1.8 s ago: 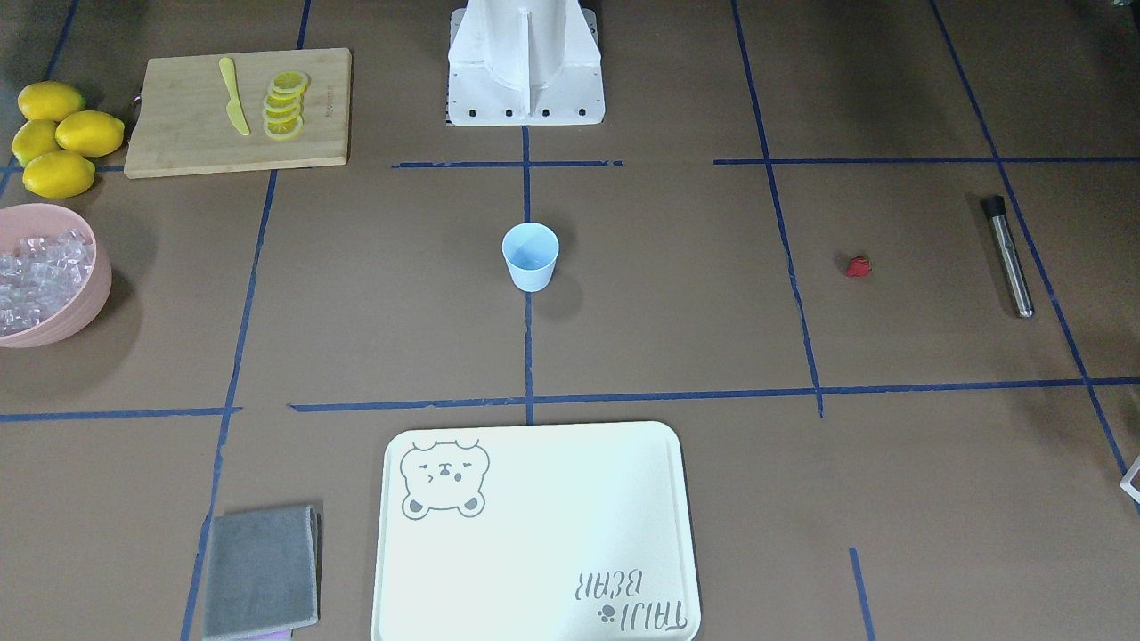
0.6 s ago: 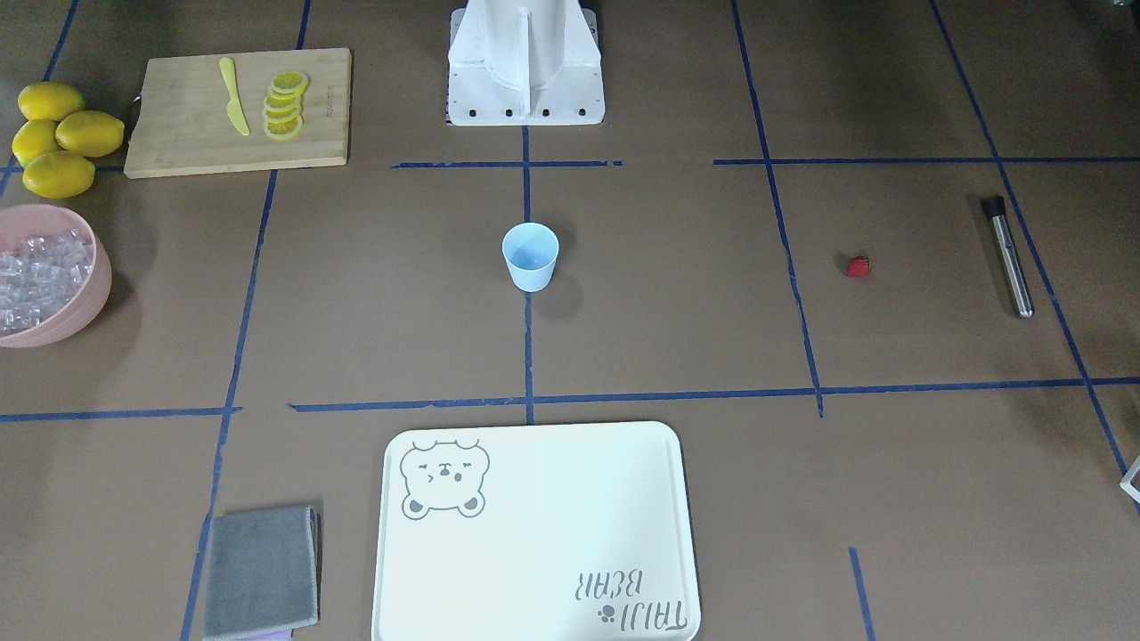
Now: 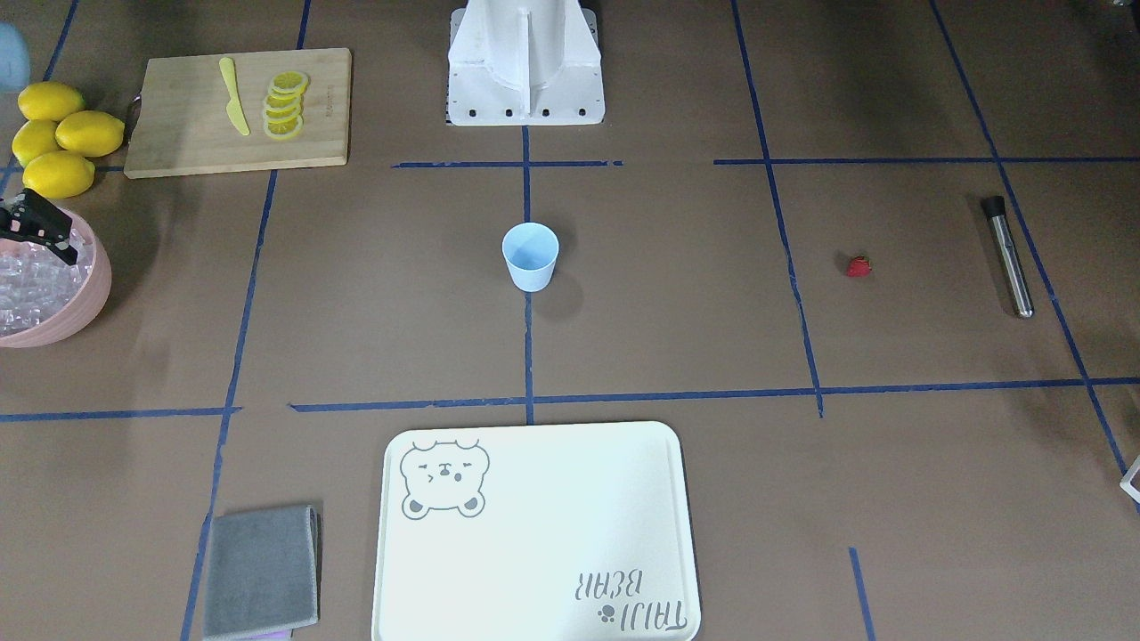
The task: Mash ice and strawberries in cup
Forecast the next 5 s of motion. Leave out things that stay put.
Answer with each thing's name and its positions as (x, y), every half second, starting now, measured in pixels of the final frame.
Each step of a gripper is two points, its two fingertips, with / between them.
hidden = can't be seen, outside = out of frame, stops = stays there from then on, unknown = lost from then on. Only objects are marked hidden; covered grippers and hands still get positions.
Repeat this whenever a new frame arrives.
clear ice cube: (50, 262) (50, 262) (50, 261) (51, 258) (53, 255) (89, 253) (248, 252) (402, 243) (490, 233) hidden hidden
robot's right gripper: (71, 261)/outside (79, 256)/(13, 269) (77, 260)/(20, 270) (74, 262)/(23, 272) (66, 266)/(47, 270) (81, 251)/(61, 256) (230, 248)/(210, 253) (431, 238)/(413, 241) (528, 231)/(510, 232) (547, 233)/(525, 234) (558, 230)/(495, 234)

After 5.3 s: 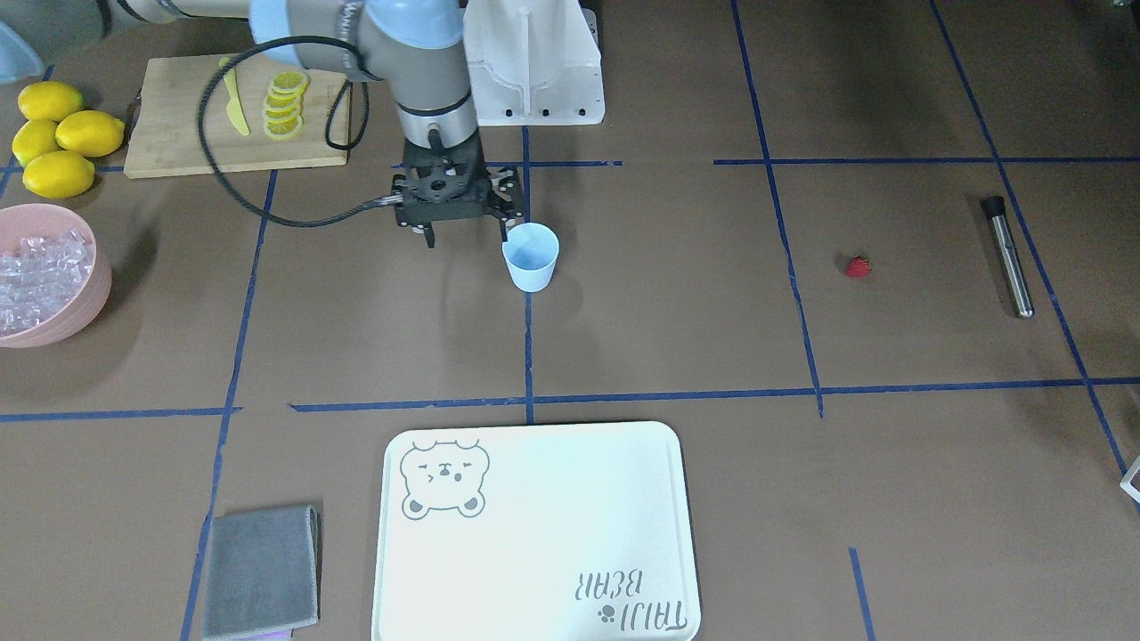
clear ice cube: (12, 264) (12, 264) (12, 264) (12, 264) (12, 264) (12, 264) (12, 264) (37, 266) (83, 271) (129, 276) (301, 257)
robot's right gripper: (497, 237)/(431, 243) (316, 234)/(241, 248) (131, 236)/(46, 255) (57, 247)/outside (31, 246)/outside (27, 253)/outside (26, 256)/outside (24, 258)/(5, 263) (13, 253)/outside (142, 264)/(120, 269) (381, 239)/(362, 240)

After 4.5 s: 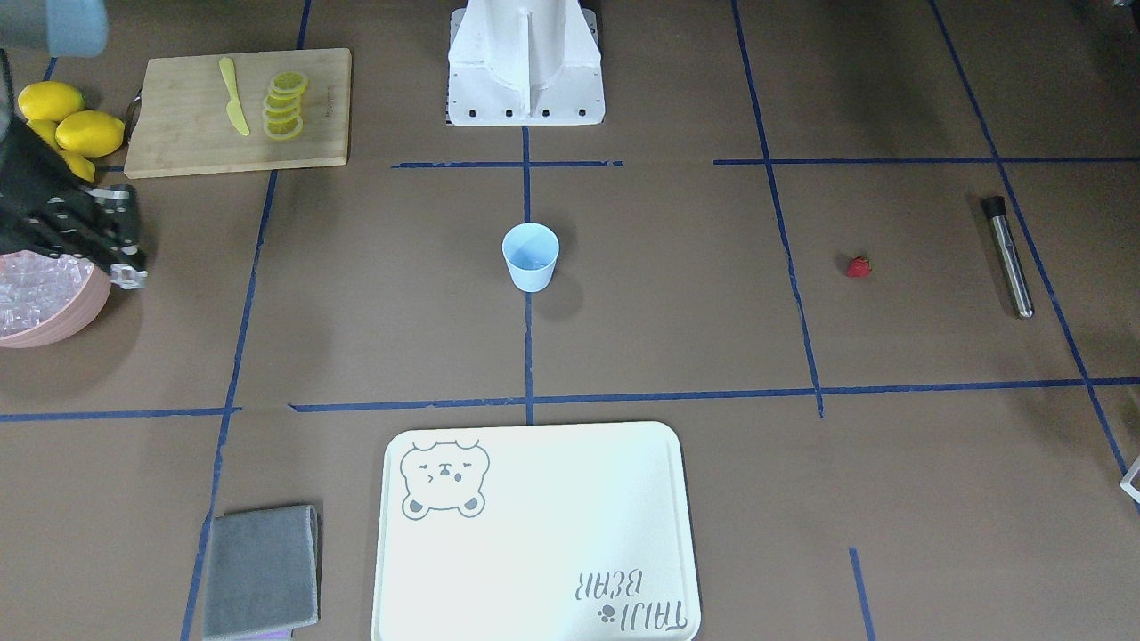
clear ice cube: (128, 276) (300, 257) (472, 238) (521, 246) (529, 262) stops
robot's right gripper: (141, 264)/(119, 269) (381, 239)/(362, 240) (507, 225)/(489, 226) (541, 231)/(523, 231) (546, 231)/(507, 231) (544, 238)/(479, 238) (380, 266)/(308, 272) (133, 262)/(50, 278) (39, 267)/outside (28, 289)/outside (48, 288)/outside

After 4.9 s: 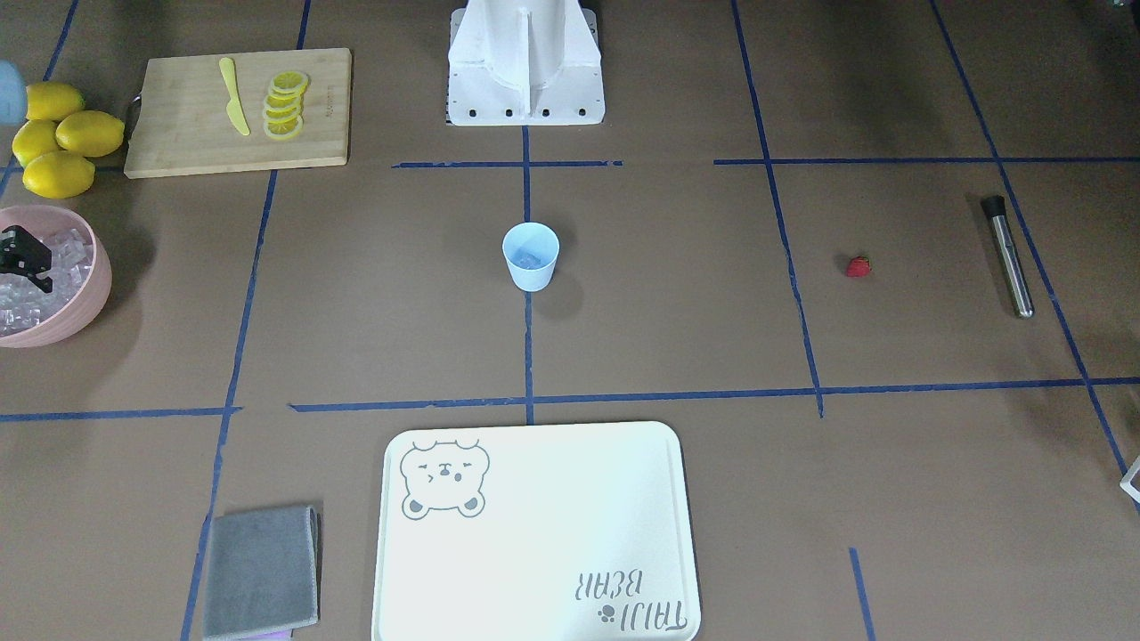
clear ice cube: (9, 297) (9, 297) (9, 297) (22, 299) (90, 307) (158, 314) (322, 286) (448, 255) (497, 239) (522, 237) (527, 248)
robot's right gripper: (46, 289)/outside (47, 286)/outside (43, 286)/outside (20, 295)/outside (12, 297)/outside (125, 316)/(102, 323) (356, 292)/(335, 297) (494, 244)/(474, 247) (532, 235)/(512, 238) (549, 227)/(499, 234) (554, 227)/(489, 235)

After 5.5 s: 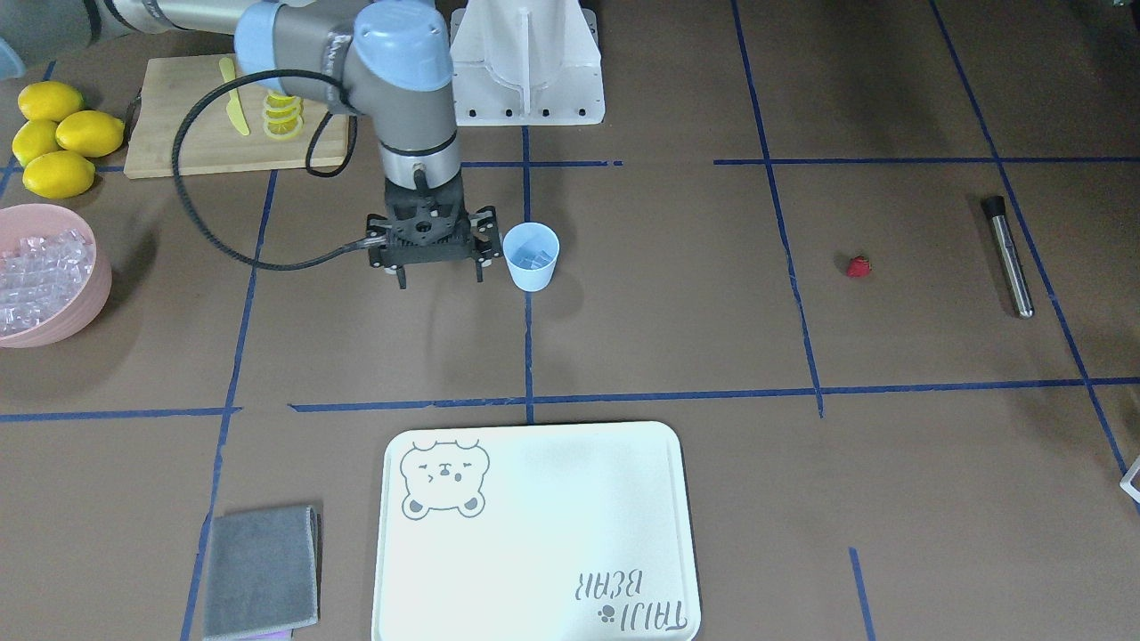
robot's left gripper: outside outside outside outside outside outside outside/(1098, 216) (1051, 244)/(990, 230) (957, 254)/(899, 247) (904, 256)/(848, 251) (885, 260)/(829, 254)
robot's right gripper: (475, 278)/(405, 284) (263, 307)/(182, 326) outside outside outside stops

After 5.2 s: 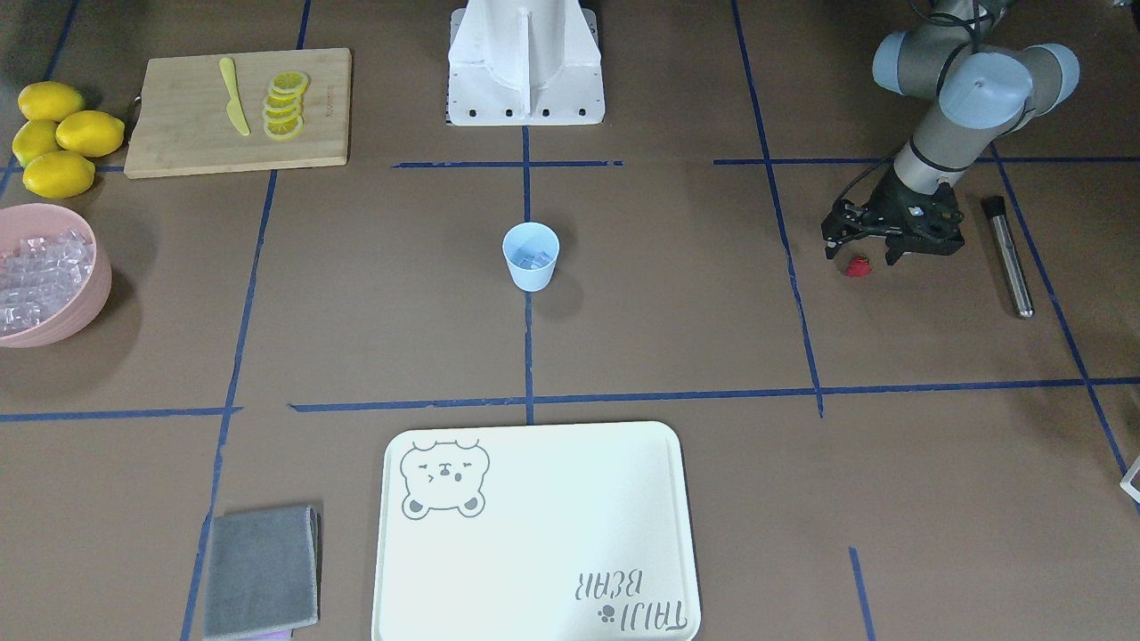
red strawberry: (859, 267) (859, 267) (859, 267) (859, 267) (858, 266) (857, 264) (753, 252) (643, 239) (568, 233) (547, 237) (526, 242)
robot's left gripper: (883, 263)/(828, 257) (886, 266)/(831, 260) (888, 267)/(832, 262) (886, 268)/(833, 264) (867, 270)/(846, 268) (863, 266)/(843, 264) (808, 257)/(786, 257) (672, 232)/(650, 236) (550, 234)/(529, 239) (523, 239)/(502, 244) (531, 240)/(510, 245)

